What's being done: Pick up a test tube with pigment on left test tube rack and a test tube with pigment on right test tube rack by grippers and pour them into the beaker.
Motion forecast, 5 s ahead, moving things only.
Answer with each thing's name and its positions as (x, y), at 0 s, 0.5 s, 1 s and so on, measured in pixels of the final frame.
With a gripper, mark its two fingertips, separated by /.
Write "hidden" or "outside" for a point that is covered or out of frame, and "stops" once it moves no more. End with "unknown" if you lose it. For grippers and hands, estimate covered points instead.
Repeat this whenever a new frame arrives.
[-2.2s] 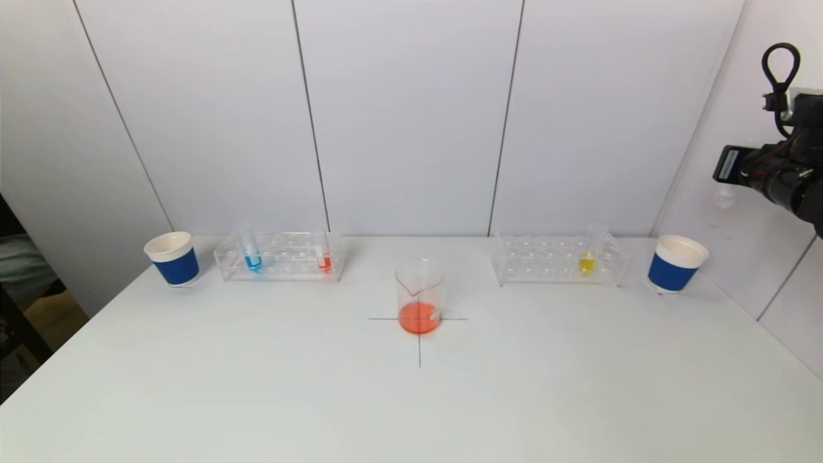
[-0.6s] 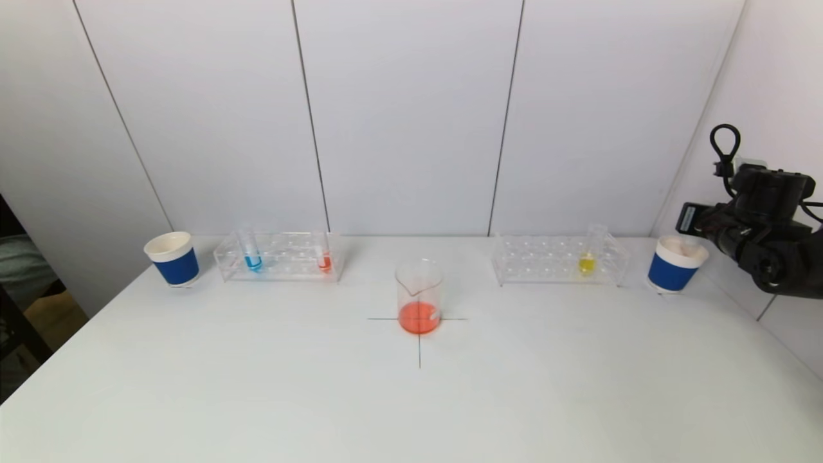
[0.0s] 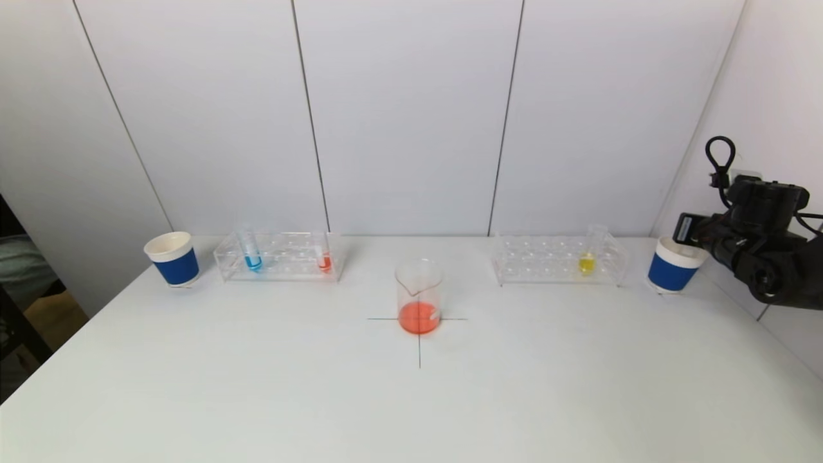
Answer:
robot's right gripper: (694, 216)/(709, 219) (692, 219)/(707, 221) (693, 217)/(708, 220) (691, 217)/(712, 221) (674, 212)/(731, 223) (672, 211)/(735, 222) (681, 202)/(746, 214) (711, 182)/(786, 194) (789, 152)/outside outside outside

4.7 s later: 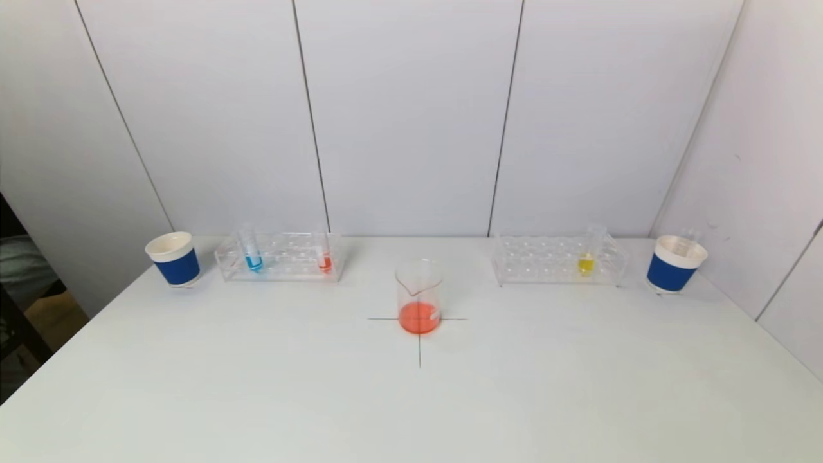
robot's left gripper: outside outside outside outside outside outside outside outside outside outside outside/(11, 296)

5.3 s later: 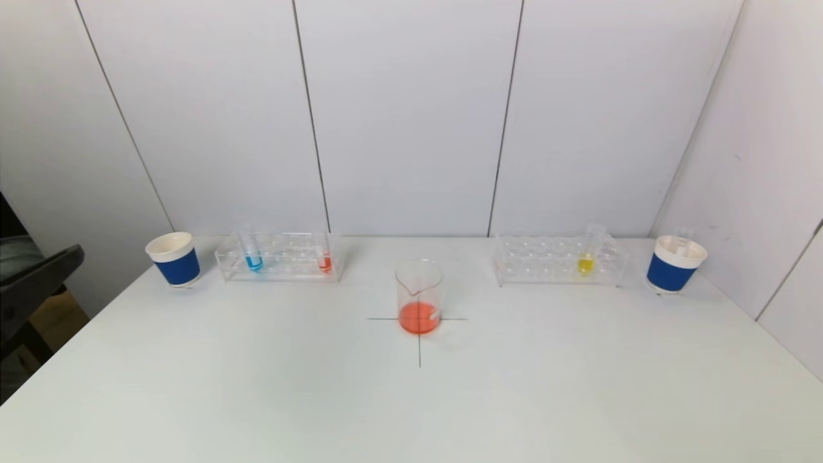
robot's left gripper: outside/(65, 246) (66, 207)/(152, 213) (109, 213)/(188, 221) (139, 204)/(210, 206) (172, 219)/(234, 222) (192, 229)/(249, 232) (205, 237)/(258, 240) (213, 238)/(264, 240) (217, 240)/(267, 241) (216, 236)/(266, 237) (217, 231)/(267, 231)

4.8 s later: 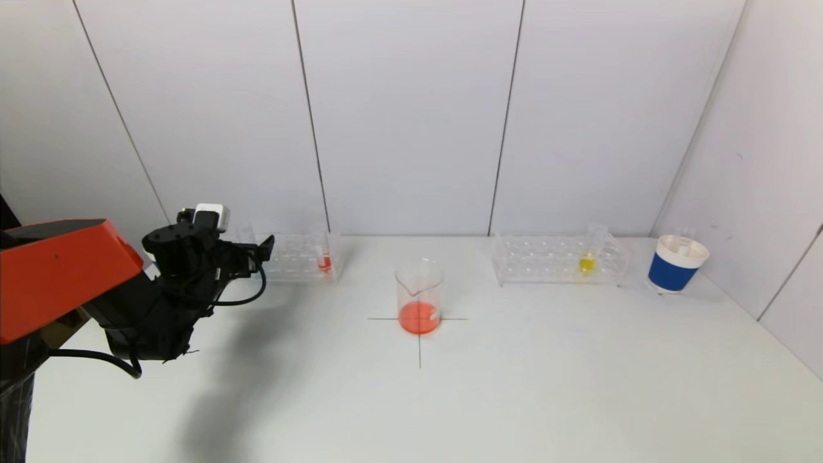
robot's left gripper: (216, 233)/(266, 233) (219, 228)/(268, 228) (220, 226)/(269, 226) (222, 227)/(270, 227) (221, 228)/(269, 227) (221, 227)/(269, 227) (221, 227)/(269, 226) (229, 227)/(263, 226) (240, 226)/(252, 226) stops

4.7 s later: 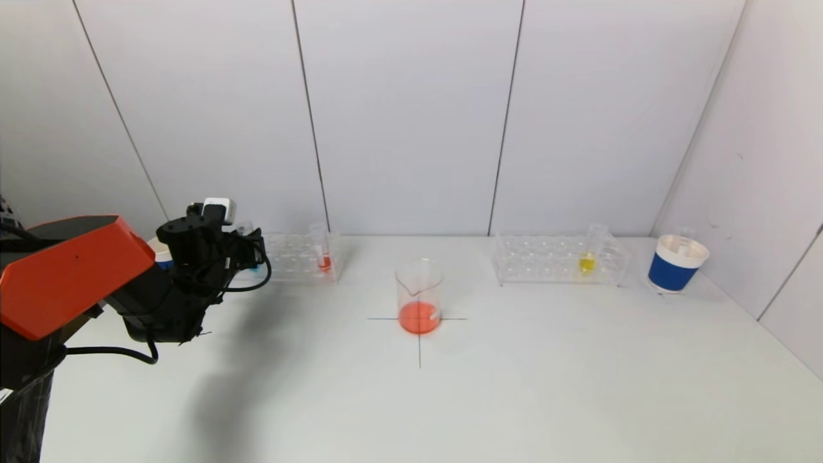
test tube with blue pigment: (248, 247) (247, 242) (243, 231) (238, 217) (237, 204) (248, 190) (280, 176) (314, 166) (343, 169) (362, 172) (372, 175)
robot's left gripper: (240, 226)/(252, 226) (239, 221)/(250, 221) (235, 209)/(246, 208) (229, 194)/(241, 193) (225, 180)/(238, 180) (234, 163)/(247, 163) (271, 143)/(284, 145) (314, 136)/(326, 141) (353, 142)/(364, 150) (371, 142)/(380, 152) (385, 147)/(392, 158)

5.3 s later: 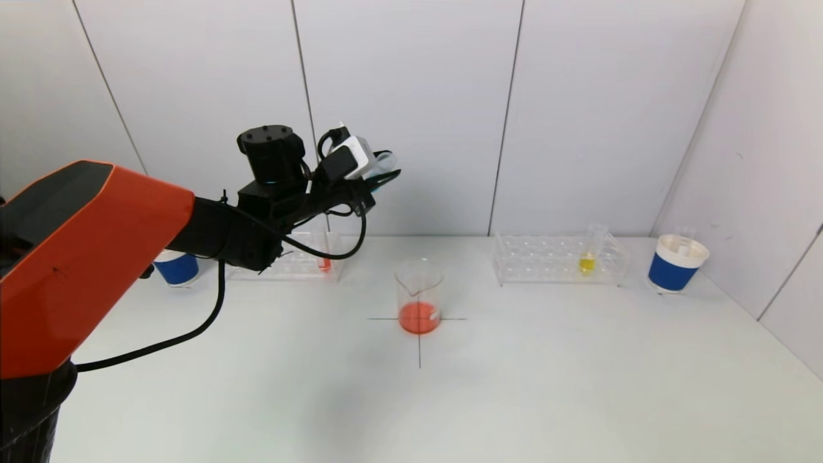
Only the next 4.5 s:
test tube with blue pigment: (377, 176) (379, 185) (381, 194) (384, 204) (388, 218) (392, 226) (395, 230) (398, 234) stops
robot's left gripper: (389, 148)/(396, 160) (391, 150)/(398, 163) (394, 162)/(400, 175) (397, 185)/(403, 198) (399, 201)/(404, 214) (404, 208)/(408, 221) (409, 213)/(414, 226) stops

